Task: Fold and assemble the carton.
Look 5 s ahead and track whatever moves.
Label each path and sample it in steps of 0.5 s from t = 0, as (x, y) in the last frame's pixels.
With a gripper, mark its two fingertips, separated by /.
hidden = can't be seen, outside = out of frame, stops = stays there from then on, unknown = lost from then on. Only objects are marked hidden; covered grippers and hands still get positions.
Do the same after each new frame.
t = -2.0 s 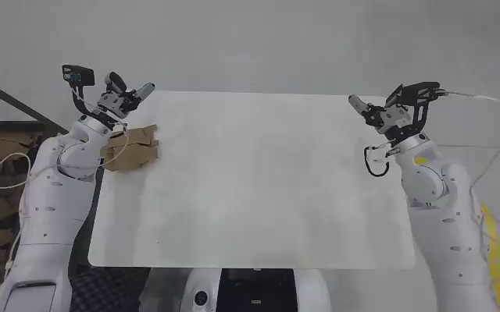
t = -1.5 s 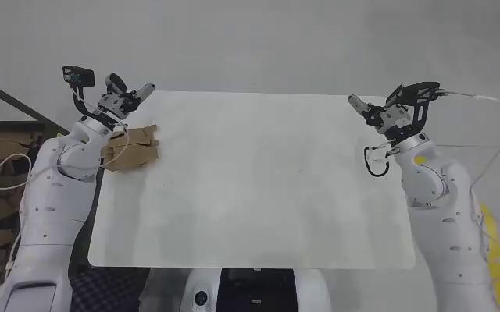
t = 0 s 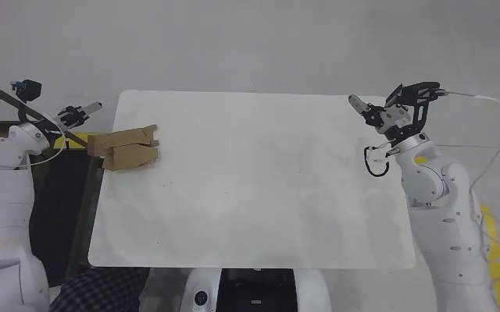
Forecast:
brown cardboard carton: (127, 147) (127, 147) (127, 147) (129, 147) (122, 133) (126, 116) (173, 108) (219, 128) (237, 141) (239, 144) (251, 152)
robot's left gripper: (78, 113)/(100, 104) (54, 137)/(74, 116) (76, 157)/(95, 136) (99, 152)/(106, 143) (94, 134)/(94, 134) (97, 109)/(97, 109) (150, 95)/(150, 95) (203, 109)/(203, 109) (219, 121)/(219, 121) (219, 121)/(219, 121) (231, 128)/(231, 128)
robot's right gripper: (348, 99)/(391, 87) (348, 99)/(391, 87) (348, 99)/(391, 87) (348, 99)/(391, 87) (348, 99)/(391, 87) (348, 99)/(391, 87) (348, 99)/(391, 87) (348, 99)/(391, 87) (348, 99)/(391, 87) (348, 99)/(391, 87) (326, 118)/(352, 107)

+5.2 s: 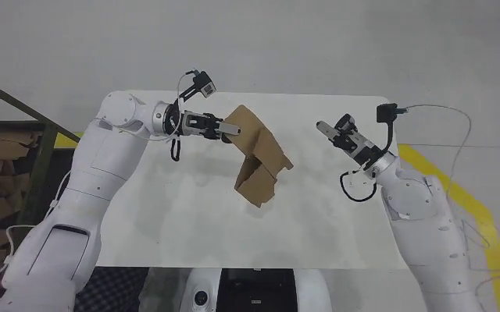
brown cardboard carton: (256, 155) (269, 156) (270, 147) (268, 143) (268, 142) (267, 141) (266, 141) (265, 140) (263, 140) (273, 132) (283, 123)
robot's left gripper: (241, 132)/(241, 132) (254, 130)/(254, 130) (256, 122)/(256, 122) (253, 115)/(252, 114) (252, 114)/(252, 114) (250, 112)/(250, 112) (245, 111)/(245, 111) (242, 109)/(242, 109) (243, 114)/(237, 104) (234, 122)/(214, 91) (244, 127)/(223, 95)
robot's right gripper: (318, 125)/(336, 118) (309, 147)/(316, 135) (305, 152)/(308, 143) (299, 158)/(297, 150) (296, 165)/(288, 154) (305, 161)/(291, 151) (308, 155)/(296, 147) (297, 148)/(295, 146) (299, 146)/(299, 146) (308, 139)/(308, 139) (315, 128)/(315, 128)

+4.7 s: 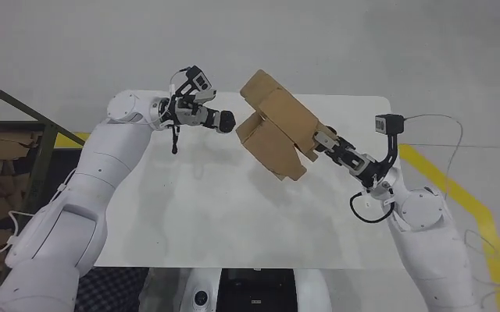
brown cardboard carton: (280, 126) (285, 121) (285, 117) (281, 113) (278, 109) (277, 123) (274, 150) (271, 161) (271, 163) (268, 173) (260, 179)
robot's left gripper: (235, 123)/(214, 92) (250, 132)/(231, 100) (258, 142)/(245, 108) (264, 139)/(258, 119) (263, 128)/(262, 128) (257, 139)/(257, 139) (254, 166)/(254, 166) (251, 178)/(251, 178) (251, 178)/(251, 178) (250, 179)/(252, 177) (253, 175)/(253, 175)
robot's right gripper: (315, 133)/(314, 133) (315, 126)/(315, 126) (311, 126)/(311, 126) (307, 123)/(307, 123) (305, 122)/(307, 122) (321, 127)/(326, 126) (314, 153)/(314, 143) (310, 163)/(307, 154) stops

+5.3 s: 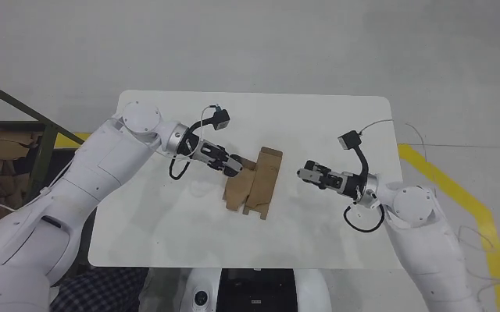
brown cardboard carton: (253, 183) (253, 183) (253, 183) (253, 183) (258, 182) (262, 174) (262, 176) (264, 183) (273, 164) (277, 151) (278, 146)
robot's left gripper: (243, 170)/(243, 170) (232, 167)/(232, 167) (228, 172)/(232, 171) (225, 180)/(234, 179) (236, 182)/(238, 182) (244, 171)/(244, 171) (236, 173)/(236, 173) (239, 181)/(239, 181) (234, 174)/(236, 168) (240, 161)/(246, 148) (239, 156)/(244, 142)
robot's right gripper: (299, 173)/(300, 168) (272, 188)/(282, 184) (270, 187)/(282, 185) (270, 188)/(282, 186) (271, 188)/(282, 187) (276, 181)/(283, 182) (289, 172)/(288, 177) (279, 182)/(278, 183) (284, 164)/(284, 164) (284, 154)/(284, 155) (286, 149)/(286, 149)

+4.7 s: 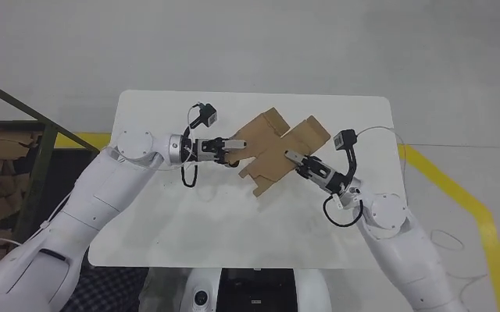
brown cardboard carton: (277, 150) (278, 145) (277, 142) (268, 145) (255, 162) (252, 172) (252, 176) (252, 176) (255, 173) stops
robot's left gripper: (240, 158)/(245, 144) (240, 155)/(246, 141) (247, 144)/(248, 141) (238, 136)/(238, 135) (226, 150)/(226, 150) (228, 161)/(228, 161) (230, 163)/(230, 163) (231, 163)/(231, 163) (227, 163)/(226, 156) (221, 160)/(216, 150) (221, 158)/(213, 148)
robot's right gripper: (285, 152)/(285, 152) (285, 149)/(285, 149) (284, 149)/(284, 149) (294, 145)/(290, 148) (312, 161)/(296, 164) (296, 178)/(281, 179) (278, 186)/(274, 186) (274, 190)/(274, 190) (276, 186)/(276, 186) stops

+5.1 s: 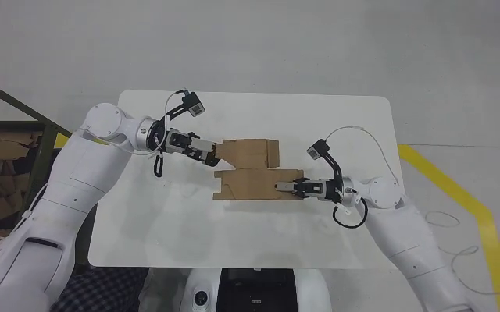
brown cardboard carton: (255, 172) (250, 174) (249, 172) (248, 169) (248, 168) (248, 161) (244, 167) (240, 172) (242, 173) (245, 173) (251, 179)
robot's left gripper: (221, 157)/(213, 147) (224, 156)/(217, 145) (225, 155)/(218, 143) (228, 152)/(227, 146) (229, 151)/(229, 149) (227, 148)/(227, 148) (232, 160)/(232, 160) (238, 166)/(238, 166) (240, 167)/(240, 167) stops
robot's right gripper: (275, 186)/(275, 186) (271, 188)/(271, 188) (268, 188)/(268, 188) (268, 185)/(268, 185) (268, 185)/(268, 185) (275, 179)/(272, 180) (304, 169)/(291, 167) (285, 174)/(272, 170) (276, 176)/(261, 176) (266, 172)/(256, 175) (257, 176)/(255, 177)

